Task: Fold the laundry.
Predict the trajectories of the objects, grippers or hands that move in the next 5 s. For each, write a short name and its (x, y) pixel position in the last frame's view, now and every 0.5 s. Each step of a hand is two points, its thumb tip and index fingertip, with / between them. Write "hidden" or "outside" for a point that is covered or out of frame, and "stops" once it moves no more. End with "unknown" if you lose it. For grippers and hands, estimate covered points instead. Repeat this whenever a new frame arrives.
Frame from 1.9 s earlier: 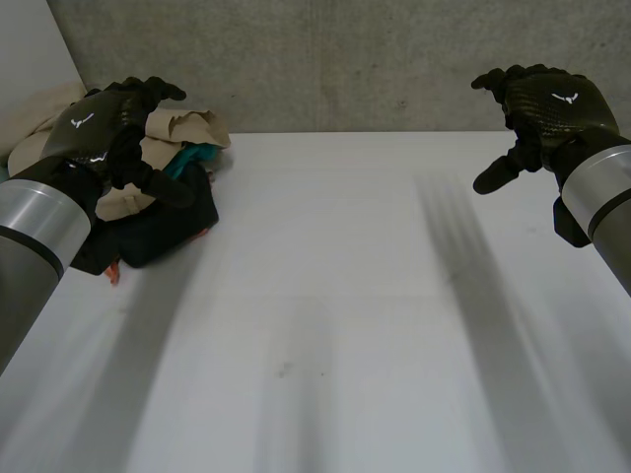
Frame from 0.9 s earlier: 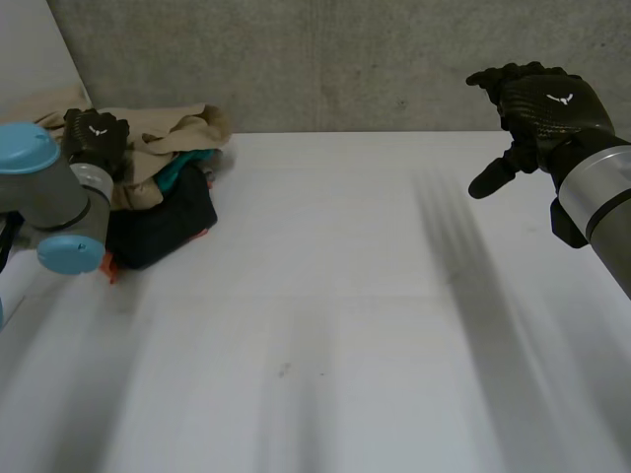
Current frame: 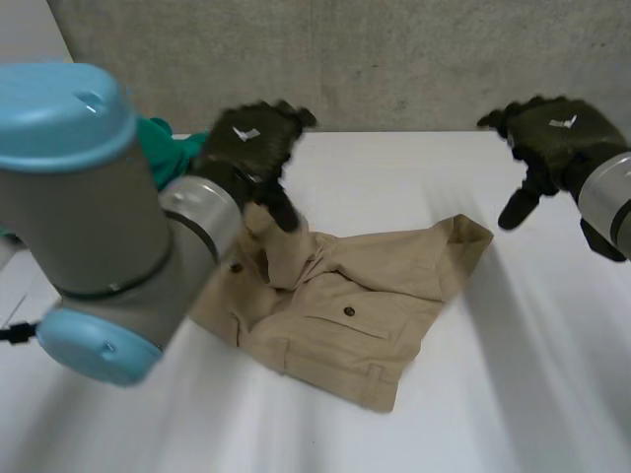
khaki shorts: (337, 301) (337, 299) (372, 262) (370, 268) (360, 249) (351, 231) (347, 232) (342, 300) (346, 300) (349, 300) (357, 257)
left robot hand: (293, 227)/(314, 121) (254, 256)/(285, 210) (277, 236)/(281, 199) (230, 244)/(232, 165) (235, 243)/(241, 171) (240, 242)/(250, 177) (195, 51)/(205, 15) (264, 177)/(270, 94) (261, 270)/(272, 200) (258, 362)/(275, 306) (250, 348)/(267, 304)
right robot hand: (505, 225)/(480, 122) (389, 362)/(374, 315) (444, 146)/(422, 103) (494, 191)/(470, 101) (477, 228)/(454, 154) (460, 264)/(437, 207) (505, 41)/(491, 8) (429, 160)/(423, 77) (457, 223)/(437, 155) (484, 286)/(451, 234) (505, 273)/(469, 232)

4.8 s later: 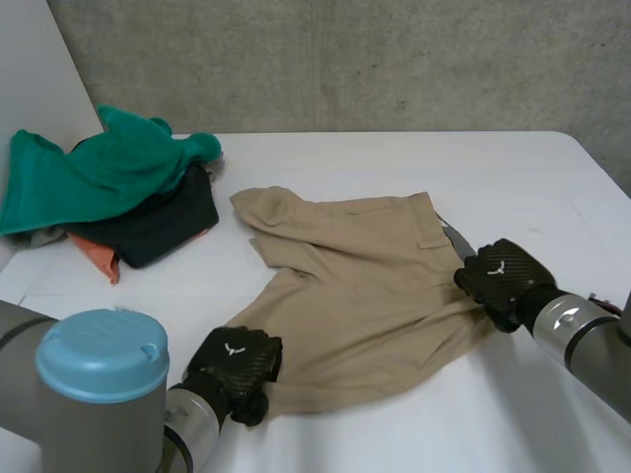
khaki shorts: (351, 301) (366, 192) (381, 83) (373, 226) (381, 287) (402, 270) (421, 271) (439, 279) (392, 276) (379, 286) (379, 288)
left robot hand: (256, 418)/(276, 370) (240, 244)/(253, 207) (223, 71)/(230, 44) (235, 279)/(256, 229) (272, 276)/(301, 228) (307, 203)/(331, 139) (299, 212)/(324, 132) (281, 241)/(309, 147) (276, 220)/(303, 117) (314, 276)/(335, 187) (338, 274)/(373, 178)
right robot hand: (501, 324)/(459, 281) (511, 195)/(484, 158) (520, 66)/(509, 34) (499, 254)/(470, 212) (509, 297)/(477, 255) (504, 211)/(492, 162) (534, 220)/(522, 173) (574, 257)/(555, 214) (392, 257)/(358, 186) (419, 278)/(389, 196) (457, 300)/(435, 221)

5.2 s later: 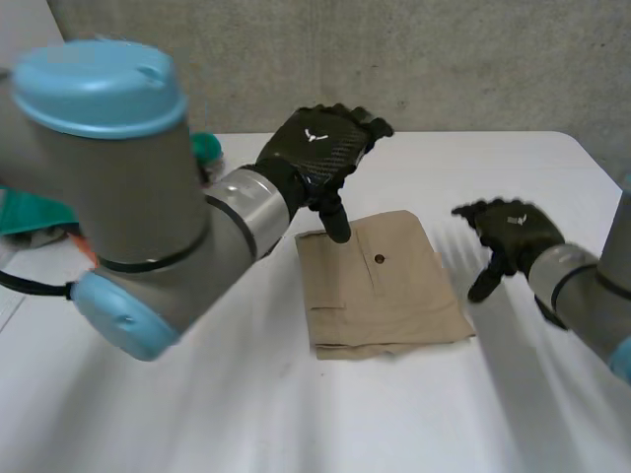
khaki shorts: (379, 288) (471, 241) (563, 195) (583, 189) (584, 193) stops
green towel: (108, 171) (108, 171) (108, 171) (110, 170) (112, 169) (152, 194) (218, 236) (283, 279) (321, 217) (341, 85) (353, 233)
left robot hand: (342, 238)/(389, 131) (361, 259)/(433, 145) (381, 279)/(477, 159) (292, 247)/(359, 156) (176, 203)/(201, 149) (159, 220)/(171, 170) (208, 277)/(227, 210) (257, 334)/(283, 250) (258, 274)/(282, 195) (229, 136)/(243, 78) (232, 257)/(254, 188)
right robot hand: (473, 298)/(455, 211) (539, 251)/(532, 191) (604, 204)/(610, 171) (572, 219)/(564, 168) (515, 249)/(488, 168) (469, 271)/(432, 183) (430, 287)/(391, 208) (391, 304)/(349, 233) (414, 232)/(381, 172) (477, 101)/(461, 53) (469, 255)/(446, 212)

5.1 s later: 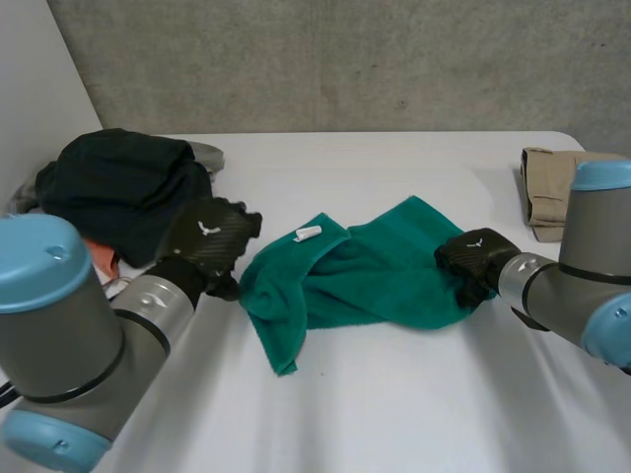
green towel: (355, 276) (377, 293) (366, 284) (356, 276) (345, 268) (335, 171) (346, 256) (350, 276) (346, 264) (373, 151) (361, 167)
left robot hand: (235, 295)/(258, 222) (287, 335)/(291, 278) (279, 278)/(285, 221) (272, 220)/(280, 165) (264, 163)/(274, 108) (213, 91)/(230, 65) (215, 271)/(233, 212) (217, 356)/(220, 299) (176, 259)/(180, 218) (174, 81)/(178, 44) (198, 156)/(206, 111)
right robot hand: (463, 300)/(439, 258) (466, 340)/(441, 291) (442, 309)/(418, 265) (417, 278)/(395, 239) (392, 246)/(372, 214) (458, 136)/(437, 92) (467, 287)/(437, 246) (467, 331)/(435, 287) (526, 269)/(489, 218) (561, 97)/(540, 55) (510, 199)/(479, 157)

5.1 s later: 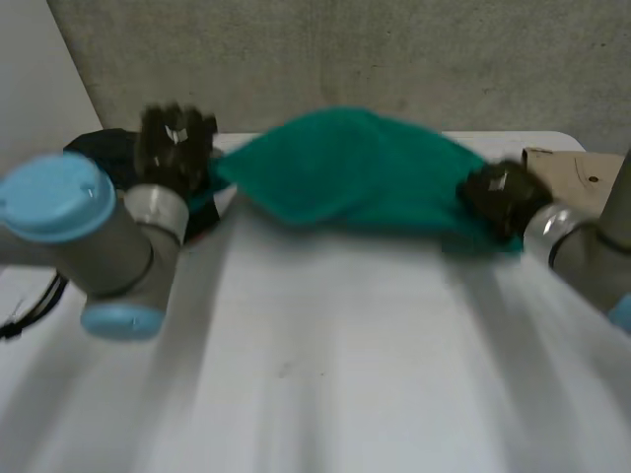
green towel: (357, 177) (380, 251) (385, 252) (385, 252) (374, 252) (377, 259) (373, 266) (365, 314) (368, 250) (358, 143) (363, 217)
left robot hand: (203, 185)/(213, 138) (205, 237)/(216, 194) (203, 225)/(216, 177) (203, 227)/(216, 179) (193, 254)/(212, 212) (196, 259)/(213, 215) (185, 280)/(206, 236) (146, 399)/(184, 341) (191, 205)/(206, 167) (176, 114)/(186, 75) (178, 274)/(199, 229)
right robot hand: (496, 235)/(461, 192) (515, 267)/(473, 199) (530, 337)/(500, 274) (513, 341)/(495, 294) (535, 303)/(526, 272) (524, 343)/(499, 291) (538, 324)/(514, 285) (609, 361)/(564, 315) (559, 210)/(534, 171) (552, 104)/(538, 65) (560, 247)/(531, 208)

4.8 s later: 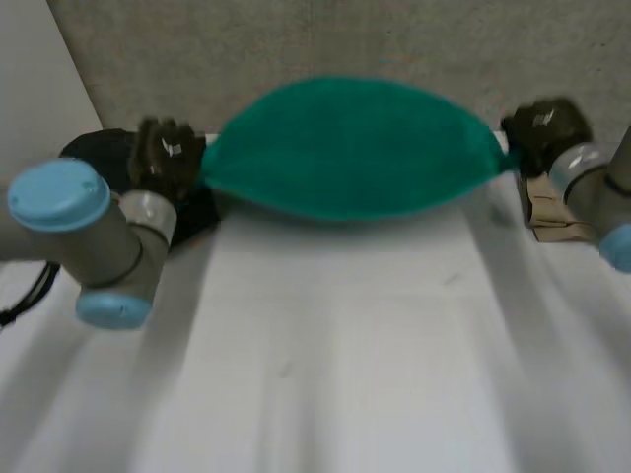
green towel: (355, 150) (375, 317) (375, 163) (377, 173) (384, 320) (395, 307) (424, 305) (465, 311) (419, 312) (398, 313) (382, 310)
left robot hand: (192, 189)/(204, 150) (156, 402)/(192, 349) (151, 200)/(171, 154) (149, 215)/(170, 169) (170, 378)/(205, 329) (220, 277)/(244, 237) (233, 247)/(255, 195) (221, 265)/(249, 186) (223, 278)/(253, 193) (298, 293)/(329, 219) (294, 299)/(322, 213)
right robot hand: (525, 169)/(508, 130) (611, 363)/(567, 325) (621, 168)/(600, 131) (627, 176)/(612, 136) (619, 343)/(590, 294) (592, 295)/(562, 231) outside outside (304, 310)/(294, 282) (422, 342)/(401, 290) (430, 311)/(402, 268)

